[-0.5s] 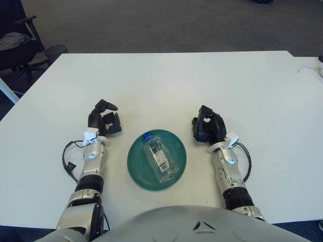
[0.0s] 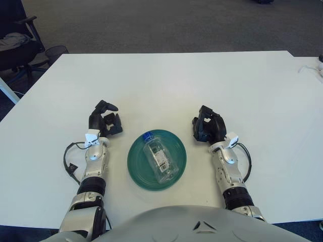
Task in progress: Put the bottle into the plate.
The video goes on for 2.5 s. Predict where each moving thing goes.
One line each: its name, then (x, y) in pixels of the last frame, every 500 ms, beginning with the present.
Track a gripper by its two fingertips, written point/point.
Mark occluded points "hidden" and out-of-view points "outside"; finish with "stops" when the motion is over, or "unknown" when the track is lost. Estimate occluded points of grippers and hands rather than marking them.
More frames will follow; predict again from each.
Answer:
left gripper: (117, 114)/(118, 109) (118, 113)/(118, 109) (118, 112)/(119, 108) (121, 112)/(121, 107) (123, 111)/(123, 106) (123, 110)/(123, 105)
right gripper: (195, 118)/(200, 120) (196, 118)/(200, 120) (196, 118)/(200, 120) (197, 118)/(201, 119) (201, 116)/(205, 118) (203, 115)/(207, 117)

